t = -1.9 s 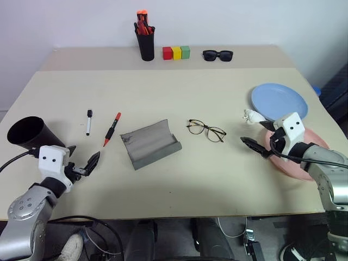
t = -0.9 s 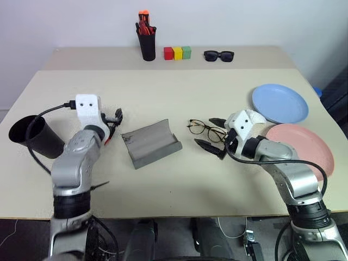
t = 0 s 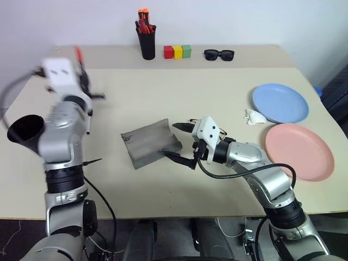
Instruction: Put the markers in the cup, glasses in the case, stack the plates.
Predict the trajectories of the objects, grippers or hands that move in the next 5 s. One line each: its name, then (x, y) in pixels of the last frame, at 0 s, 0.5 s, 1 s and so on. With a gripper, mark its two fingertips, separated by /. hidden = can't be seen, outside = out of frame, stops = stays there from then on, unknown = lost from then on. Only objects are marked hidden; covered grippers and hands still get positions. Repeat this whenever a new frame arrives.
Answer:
red and black marker: (83, 72) hidden hidden (41, 133) (41, 134) hidden (41, 134) stops
white marker with black cap: (89, 122) (89, 122) (89, 122) (89, 122) hidden (16, 47) (3, 98) (28, 128) hidden hidden hidden
grey glasses case: (151, 144) (151, 144) (151, 144) (151, 144) (151, 144) (151, 144) (151, 144) (151, 144) (154, 142) (158, 139) (162, 140)
left gripper: (79, 70)/(84, 70) (0, 98)/(0, 96) (21, 84)/(40, 82) (54, 88)/(85, 84) (80, 115)/(91, 113) (31, 69)/(38, 67) (2, 100)/(7, 98) (8, 113)/(23, 108) (65, 127)/(76, 126) (122, 141)/(130, 144) (157, 150)/(161, 157)
right gripper: (160, 151)/(172, 125) (141, 138)/(153, 110) (141, 140)/(152, 112) (141, 142)/(151, 114) (143, 142)/(154, 116) (144, 143)/(155, 116) (138, 145)/(148, 116) (138, 145)/(148, 116) (161, 145)/(173, 119) (184, 145)/(197, 122) (200, 143)/(214, 121)

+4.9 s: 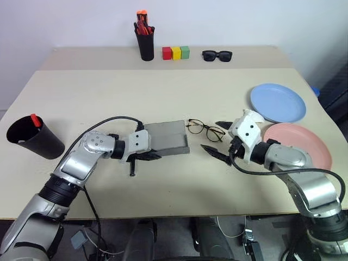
thin-framed round eyeglasses: (206, 130) (206, 130) (200, 127) (195, 126) (194, 126) (194, 126) (193, 125) (172, 108) (165, 118) (161, 135) (162, 141)
left gripper: (157, 151)/(162, 157) (157, 146)/(158, 154) (137, 146)/(141, 153) (119, 153)/(126, 158) (121, 151)/(127, 156) (124, 151)/(130, 156) (126, 152)/(132, 157) (115, 143)/(123, 149) (115, 135)/(122, 141) (117, 127)/(125, 133) (118, 127)/(125, 132)
right gripper: (201, 145)/(215, 123) (200, 136)/(213, 116) (194, 128)/(201, 117) (177, 120)/(177, 116) (179, 127)/(182, 108) (188, 128)/(191, 109) (194, 127)/(195, 119) (173, 105)/(174, 102) (165, 116)/(166, 112) (162, 136)/(163, 132) (164, 141)/(165, 137)

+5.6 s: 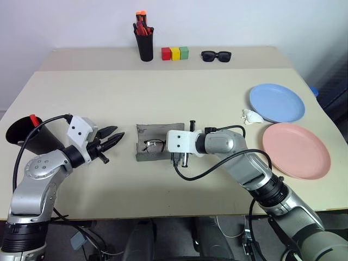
grey glasses case: (162, 142) (163, 142) (162, 144) (162, 150) stops
blue plate: (279, 103) (279, 103) (279, 103) (279, 103) (279, 103) (281, 86) (302, 106) (299, 142) (301, 151) (304, 154) (300, 152)
crumpled white tissue: (253, 117) (253, 117) (253, 117) (253, 117) (253, 117) (251, 115) (253, 115) (249, 114) hidden (287, 111) (284, 146)
left gripper: (118, 127)/(125, 132) (135, 105)/(138, 108) (156, 116)/(159, 119) (157, 138)/(161, 141) (156, 135)/(158, 138) (155, 134)/(157, 136) (157, 127)/(160, 129) (160, 126)/(163, 128) (153, 127)/(156, 130) (134, 127)/(137, 128) (113, 137)/(116, 138)
right gripper: (169, 147)/(169, 142) (166, 145)/(170, 125) (197, 153)/(206, 134) (209, 142)/(220, 125) (262, 122)/(270, 113) (267, 112)/(271, 104) (286, 130)/(292, 122) (256, 122)/(269, 109) (249, 119)/(257, 112) (283, 115)/(288, 110) (272, 123)/(285, 113)

